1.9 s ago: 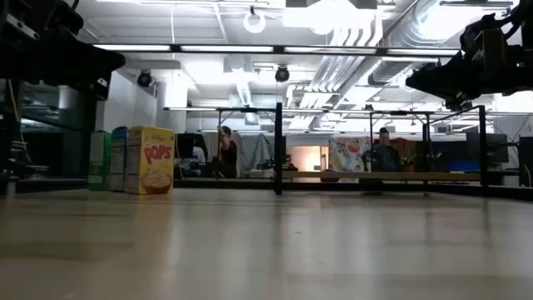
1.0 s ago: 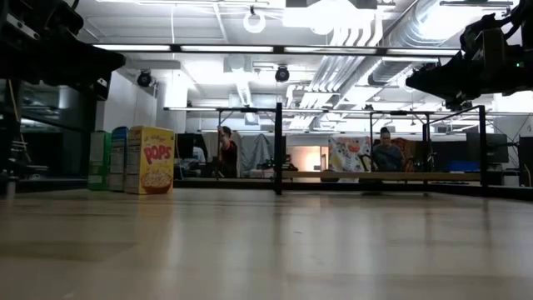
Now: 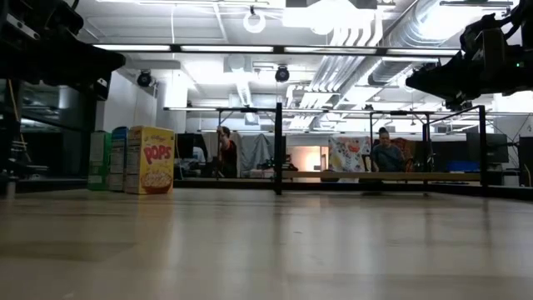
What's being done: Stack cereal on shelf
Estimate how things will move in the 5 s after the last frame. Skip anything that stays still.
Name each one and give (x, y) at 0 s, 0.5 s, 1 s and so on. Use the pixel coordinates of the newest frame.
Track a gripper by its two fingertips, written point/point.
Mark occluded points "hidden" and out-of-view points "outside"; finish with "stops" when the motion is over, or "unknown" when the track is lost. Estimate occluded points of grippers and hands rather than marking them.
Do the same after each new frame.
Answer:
robot's left gripper: (124, 62)/(124, 62) (124, 62)/(124, 62) (124, 62)/(124, 62) (124, 62)/(124, 62) (124, 62)/(124, 62) (124, 62)/(124, 62) (124, 62)/(124, 62) (124, 63)/(124, 62) (128, 18)/(128, 18) (163, 53)/(168, 47) (168, 95)/(183, 91)

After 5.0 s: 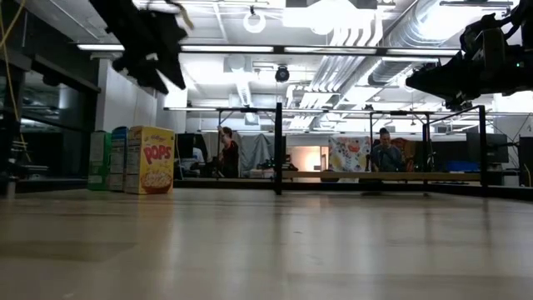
yellow Pops cereal box: (150, 160) (150, 160) (150, 160) (150, 160) (150, 160) (152, 160) (215, 72) (277, 56) (318, 83) (319, 127) (311, 135)
robot's left gripper: (168, 95)/(183, 91) (165, 128)/(180, 129) (155, 131)/(172, 133) (147, 140)/(164, 142) (145, 153)/(161, 157) (150, 154)/(158, 156) (206, 86)/(214, 79) (285, 21)/(293, 13) (315, 86)/(324, 81) (314, 124)/(325, 121) (301, 133)/(312, 131)

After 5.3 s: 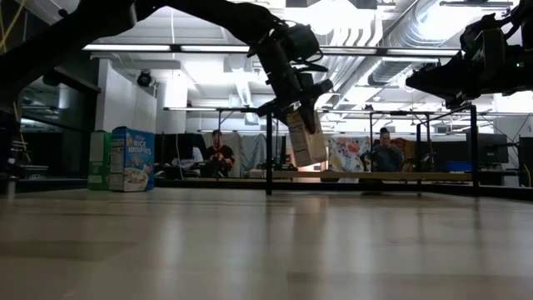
yellow Pops cereal box: (306, 137) (287, 143) (281, 144) (279, 144) stops
black-framed wooden shelf: (371, 155) (355, 155) (349, 155) (348, 155) stops
robot's left gripper: (299, 134)/(310, 132) (278, 140)/(289, 140) (274, 140)/(284, 141) (273, 137)/(284, 138) (270, 130)/(287, 131) (276, 110)/(292, 110) (296, 81)/(303, 78) (311, 116)/(311, 116) (298, 122)/(298, 122) (293, 123)/(293, 123) (285, 122)/(285, 122)

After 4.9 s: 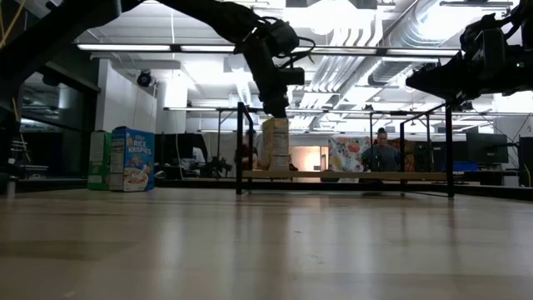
robot's left gripper: (285, 123)/(285, 123) (293, 109)/(293, 109) (298, 109)/(298, 109) (300, 117)/(300, 117) (289, 122)/(289, 122) (284, 123)/(284, 123) (283, 119)/(283, 119) (282, 114)/(282, 114) (277, 31)/(277, 31) (230, 17)/(230, 17) (209, 12)/(209, 12)
robot's right gripper: (406, 83)/(406, 83) (406, 83)/(406, 83) (406, 83)/(406, 83) (406, 83)/(406, 83) (406, 83)/(406, 83) (406, 83)/(406, 83) (406, 83)/(406, 83) (406, 83)/(406, 83) (406, 83)/(406, 83) (406, 83)/(406, 83) (425, 5)/(425, 5)

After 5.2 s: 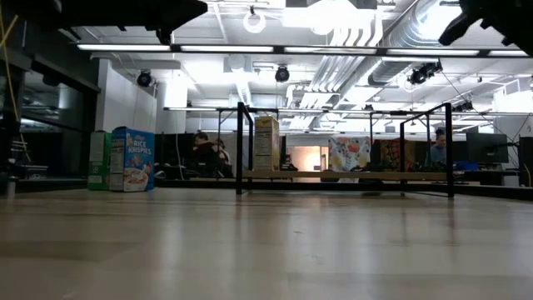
robot's right gripper: outside outside/(359, 2) outside/(486, 2) outside outside outside outside outside outside outside outside

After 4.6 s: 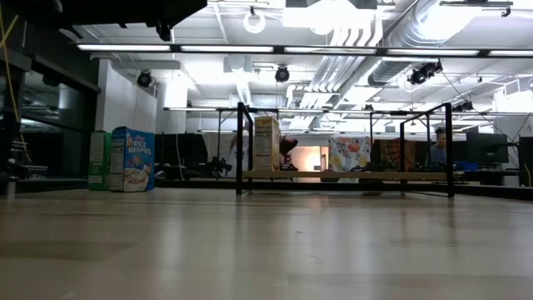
robot's right gripper: outside outside outside outside outside outside outside outside (351, 3)/(366, 14) (317, 76)/(330, 80) (306, 103)/(319, 105)

